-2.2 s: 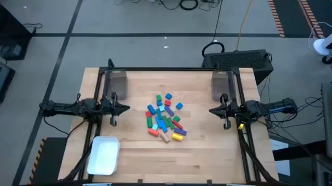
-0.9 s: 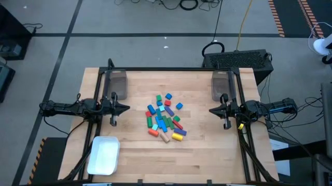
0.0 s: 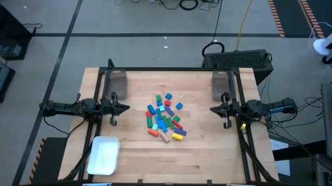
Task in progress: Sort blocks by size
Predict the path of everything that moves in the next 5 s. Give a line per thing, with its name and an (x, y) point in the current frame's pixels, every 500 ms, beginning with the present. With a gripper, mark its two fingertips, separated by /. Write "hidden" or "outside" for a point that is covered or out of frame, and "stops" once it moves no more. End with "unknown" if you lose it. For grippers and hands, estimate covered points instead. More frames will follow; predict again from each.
robot's left gripper: (130, 107)/(130, 108) (130, 107)/(130, 108) (130, 101)/(130, 102) (132, 98)/(133, 104) (134, 100)/(135, 106) (134, 96)/(135, 102) (140, 95)/(142, 100) (150, 95)/(152, 101) (156, 96)/(157, 101) (157, 94)/(159, 99) (156, 92)/(158, 97)
robot's right gripper: (210, 109)/(210, 109) (207, 105)/(208, 104) (204, 104)/(205, 100) (195, 100)/(197, 95) (181, 107)/(181, 101) (178, 109)/(177, 102) (179, 109)/(178, 102) (180, 110)/(178, 103) (180, 111)/(178, 104) (179, 110)/(178, 106) (181, 107)/(180, 103)

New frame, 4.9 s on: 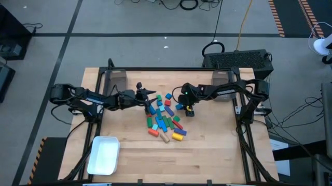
blue cube: (179, 106) (187, 97) (201, 88) (210, 85) hidden hidden hidden (219, 87) hidden hidden hidden
robot's left gripper: (156, 92)/(158, 97) (156, 92)/(158, 97) (156, 92)/(158, 97) (156, 92)/(158, 98) (156, 92)/(158, 98) (155, 93)/(157, 99) (155, 94)/(157, 100) (157, 95)/(158, 101) stops
robot's right gripper: (180, 108)/(179, 105) (188, 99)/(188, 96) (203, 90)/(204, 86) (216, 86)/(219, 83) (221, 85)/(224, 83) (216, 88)/(220, 85) (216, 86)/(220, 82) (212, 84)/(216, 80) (186, 95)/(188, 90) (173, 98)/(175, 92) (166, 96)/(169, 91)

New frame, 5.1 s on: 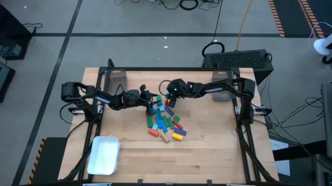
blue cube: (169, 96) (169, 96) (169, 96) hidden hidden hidden hidden hidden hidden hidden (219, 85)
robot's left gripper: (158, 96)/(160, 101) (158, 96)/(160, 102) (158, 96)/(160, 101) (157, 94)/(159, 99) (157, 93)/(159, 98) (157, 92)/(159, 97) (158, 91)/(160, 96) (159, 89)/(161, 95) (158, 90)/(161, 95) (157, 84)/(160, 90) (160, 86)/(162, 92)
robot's right gripper: (166, 96)/(169, 92) (167, 98)/(169, 93) (167, 98)/(169, 94) (170, 96)/(172, 93) (187, 90)/(189, 87) (211, 88)/(213, 85) (218, 94)/(221, 92) (218, 93)/(221, 91) (217, 91)/(221, 89) (215, 87)/(220, 84) (210, 80)/(215, 77)

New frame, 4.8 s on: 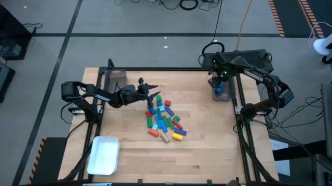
red cube: (168, 103) (168, 103) (168, 103) (168, 103) (168, 103) (168, 103) (168, 103) (170, 101) (179, 96) (186, 91) hidden
robot's left gripper: (159, 87)/(161, 92) (159, 87)/(161, 93) (161, 95)/(163, 100) (160, 95)/(162, 100) (160, 94)/(162, 99) (160, 96)/(162, 102) stops
robot's right gripper: (216, 83)/(221, 80) (193, 84)/(197, 79) (171, 98)/(173, 92) (166, 104)/(168, 98) (166, 105)/(168, 99) (165, 106)/(167, 100) (166, 105)/(167, 101) (168, 103)/(169, 100) (176, 98)/(177, 94) (193, 88)/(195, 85) (211, 86)/(214, 84)

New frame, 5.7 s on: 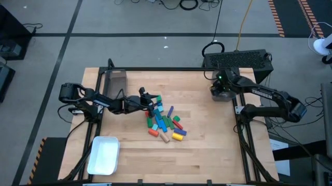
blue cube: (159, 103) (159, 103) (159, 103) (159, 103) (159, 103) (159, 103) (160, 103) (160, 101) (160, 100) (162, 98) (168, 100)
robot's left gripper: (159, 96)/(161, 102) (159, 97)/(161, 102) (159, 97)/(161, 103) (159, 100)/(161, 105) (156, 100)/(158, 106) (159, 101)/(160, 106) (159, 101)/(159, 106) (157, 102)/(158, 106) (158, 102)/(158, 104) (163, 97)/(163, 100) (169, 99)/(169, 101)
robot's right gripper: (217, 87)/(221, 85) (217, 86)/(221, 84) (216, 85)/(220, 83) (209, 82)/(214, 79) (197, 89)/(201, 84) (193, 93)/(196, 88) (192, 95)/(194, 90) (191, 94)/(193, 89) (190, 96)/(192, 91) (183, 105)/(184, 98) (176, 108)/(175, 101)

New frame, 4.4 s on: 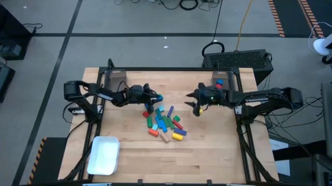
blue cube: (160, 98) (166, 99) (168, 101) (169, 103) (170, 105) (170, 106) (171, 106) (171, 106) (171, 106) (182, 97) (196, 89)
robot's left gripper: (161, 97)/(162, 100) (168, 98)/(168, 100) (170, 101)/(170, 103) (170, 103)/(170, 105) (171, 104)/(170, 106) (171, 103)/(171, 105) (171, 104)/(171, 106) (172, 103)/(172, 105) (172, 104)/(172, 106) (168, 98)/(168, 102) (165, 96)/(166, 101)
robot's right gripper: (184, 102)/(186, 96) (177, 108)/(176, 102) (171, 108)/(170, 100) (171, 108)/(169, 100) (171, 109)/(170, 102) (171, 109)/(169, 102) (170, 108)/(169, 104) (170, 109)/(169, 102) (170, 107)/(169, 103) (179, 99)/(179, 95) (203, 87)/(204, 83)

